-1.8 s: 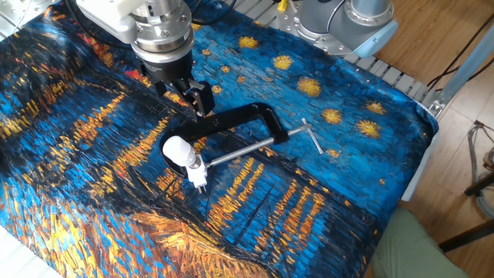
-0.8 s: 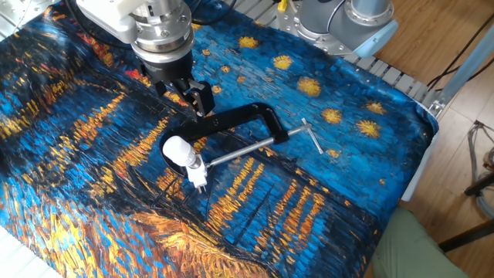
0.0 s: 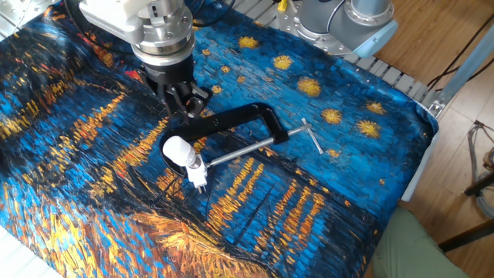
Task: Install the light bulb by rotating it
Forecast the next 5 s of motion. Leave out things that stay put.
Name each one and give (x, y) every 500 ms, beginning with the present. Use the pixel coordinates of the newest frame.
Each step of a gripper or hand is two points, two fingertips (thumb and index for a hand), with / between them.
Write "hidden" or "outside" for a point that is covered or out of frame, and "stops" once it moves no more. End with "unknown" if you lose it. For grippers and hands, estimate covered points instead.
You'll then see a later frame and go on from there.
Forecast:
gripper: (183, 114)/(183, 114) (186, 120)/(186, 120) (196, 125)/(196, 125) (195, 123)/(194, 123) (196, 120)/(196, 120) (195, 122)/(195, 122) (200, 126)/(200, 126) (211, 124)/(207, 122) (224, 119)/(200, 116) (212, 117)/(184, 120) (210, 112)/(174, 118)

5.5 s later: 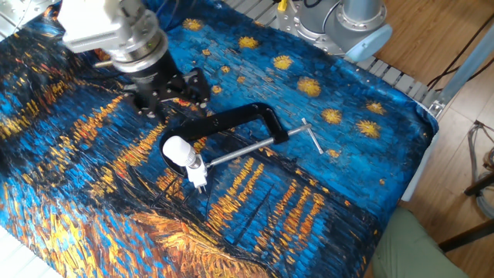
gripper: (206, 111)/(170, 118) (188, 123)/(153, 132) (181, 136)/(149, 145) (183, 140)/(152, 151) (182, 141)/(151, 153) (191, 142)/(160, 155) (194, 143)/(167, 155) stops

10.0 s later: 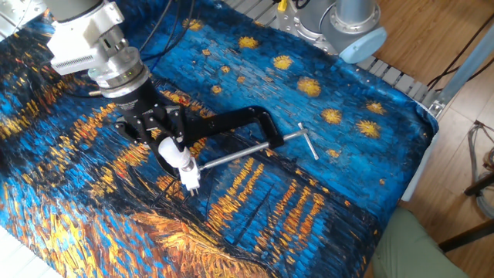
white light bulb: (175, 154) (176, 157) (179, 158) (177, 157) (173, 157) (171, 161) (176, 155) (180, 153) (179, 154) (182, 156) (185, 158)
gripper: (173, 151)/(171, 151) (173, 156)/(173, 156) (176, 157)/(176, 157) (178, 153)/(177, 153) (169, 151)/(169, 151) (169, 157)/(169, 157) (179, 153)/(178, 153) (178, 150)/(178, 150) (178, 153)/(177, 152) (180, 155)/(180, 155) (184, 156)/(183, 156)

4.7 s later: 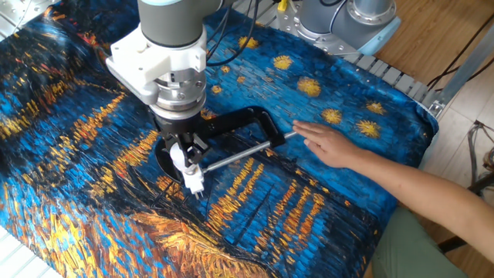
gripper: (182, 156)/(181, 155) (186, 155)/(185, 155) (191, 150)/(191, 150) (192, 150)/(191, 150) (186, 154)/(186, 153) (182, 159)/(182, 159) (182, 162)/(182, 161) (183, 162)/(183, 162) (184, 164)/(183, 163) (184, 163)/(183, 163) (188, 162)/(188, 162)

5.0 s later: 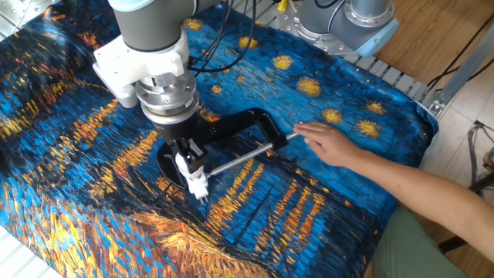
hand on the right: (306, 139)/(295, 129) (305, 139)/(294, 130) (304, 139)/(294, 130) (292, 144)/(284, 130) (269, 153)/(266, 130) stops
hand on the left: outside outside (312, 202)/(286, 192) (280, 168)/(252, 156) (277, 167)/(250, 155) stops
gripper: (188, 162)/(187, 162) (190, 164)/(190, 164) (189, 164)/(189, 164) (186, 165)/(185, 165) (187, 166)/(187, 165) (195, 170)/(185, 159) (207, 164)/(188, 147) (208, 161)/(187, 146) (208, 153)/(187, 141) (203, 142)/(178, 136) (197, 139)/(169, 141)

